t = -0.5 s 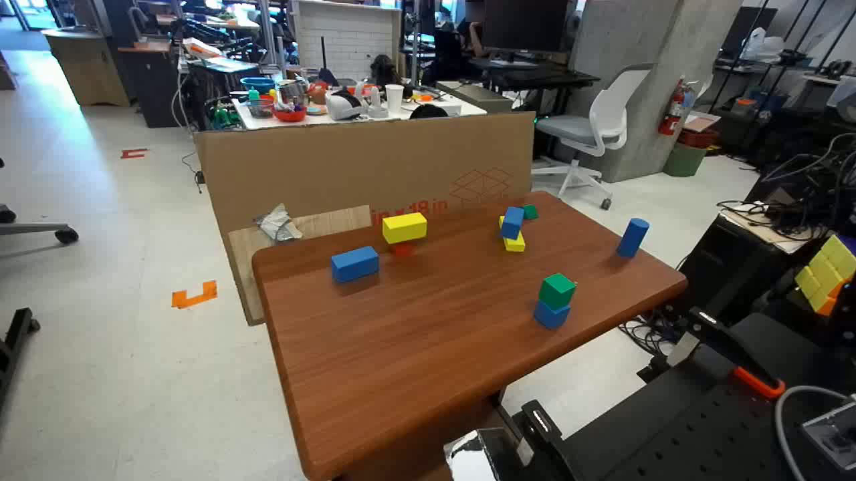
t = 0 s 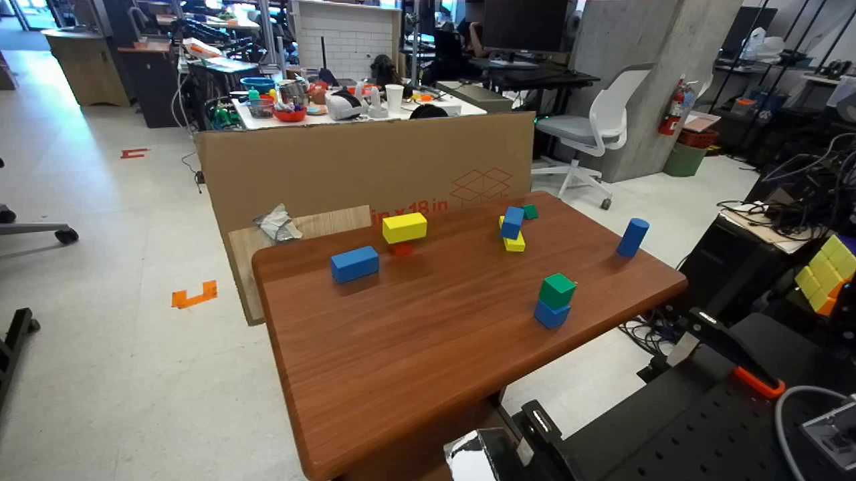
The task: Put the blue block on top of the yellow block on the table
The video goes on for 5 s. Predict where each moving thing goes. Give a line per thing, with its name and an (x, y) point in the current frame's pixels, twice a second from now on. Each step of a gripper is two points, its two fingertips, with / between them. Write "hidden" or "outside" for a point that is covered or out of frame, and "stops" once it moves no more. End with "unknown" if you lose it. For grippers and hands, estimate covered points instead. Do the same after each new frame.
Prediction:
gripper: outside outside outside (654, 59)/(618, 75) (607, 113)/(579, 128) (602, 132)/(584, 147) (575, 162)/(561, 180) (548, 184)/(534, 201) (532, 194)/(518, 212) (523, 199)/(512, 220) (518, 206)/(507, 227)

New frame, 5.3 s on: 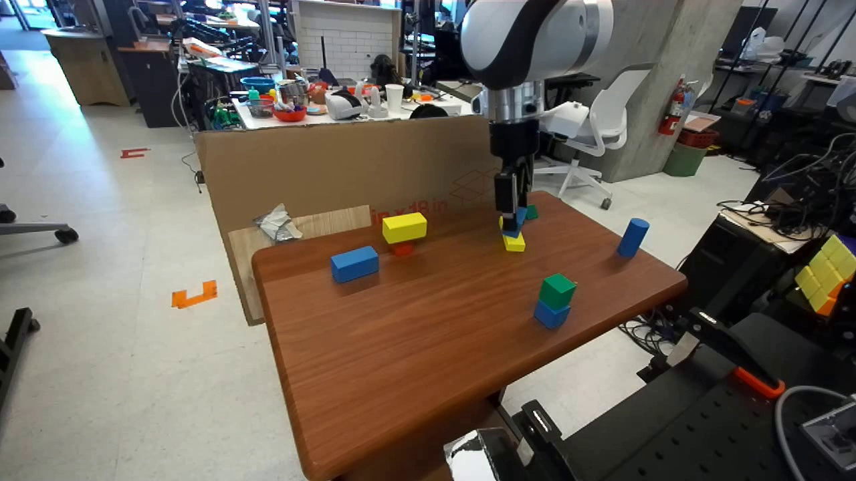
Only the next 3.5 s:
blue arch block: (515, 222) (516, 204) (518, 187) (497, 204) (480, 218) (475, 228) stops
gripper: (520, 212)/(511, 229) (534, 211)/(522, 224) (532, 188)/(505, 193) (518, 200)/(484, 203) (495, 223)/(463, 227) (493, 227)/(463, 234) (490, 227)/(462, 237) (486, 224)/(457, 234)

